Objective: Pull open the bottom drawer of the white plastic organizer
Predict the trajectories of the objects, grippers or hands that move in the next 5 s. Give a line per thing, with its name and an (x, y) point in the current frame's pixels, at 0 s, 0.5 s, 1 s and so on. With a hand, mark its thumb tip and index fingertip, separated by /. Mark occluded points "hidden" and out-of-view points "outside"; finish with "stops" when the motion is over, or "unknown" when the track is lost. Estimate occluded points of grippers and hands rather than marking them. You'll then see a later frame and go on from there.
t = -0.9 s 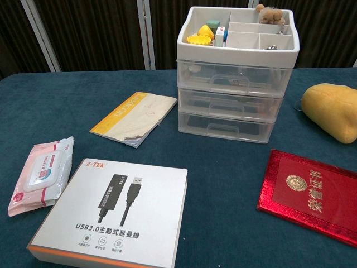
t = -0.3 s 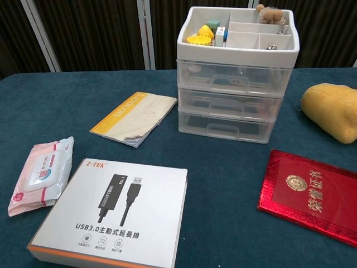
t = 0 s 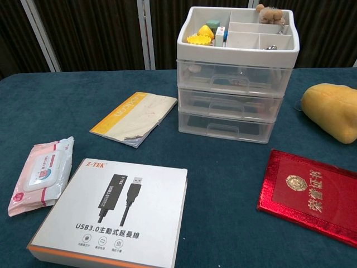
clear plastic drawer: (225, 116) (225, 116) (225, 116) (225, 116) (225, 116) (225, 116) (225, 116) (225, 116) (221, 121) (218, 127) (218, 128)
black five-fingered robot hand: outside (356, 140)/(322, 109) (245, 174)/(232, 139) (215, 156)/(213, 142) (215, 143)/(218, 137) (216, 131)/(220, 130) (215, 130)/(219, 127) (209, 130)/(216, 127) (202, 137)/(211, 134) (198, 154)/(202, 147) (189, 150)/(191, 136)

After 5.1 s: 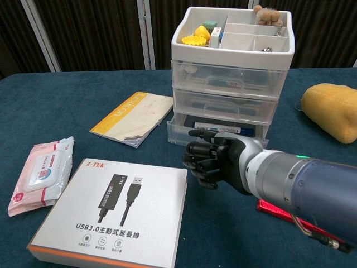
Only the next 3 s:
clear plastic drawer: (218, 128) (218, 128) (216, 133) (214, 147) (213, 154) stops
white marker with blue cap: (223, 129) (223, 129) (221, 131) (218, 164) (220, 172) stops
black five-fingered robot hand: (187, 149)/(189, 133) (213, 145)/(213, 129) (225, 149)/(216, 141) (221, 167)/(206, 161) (210, 179)/(213, 157) (238, 161)/(239, 127) outside

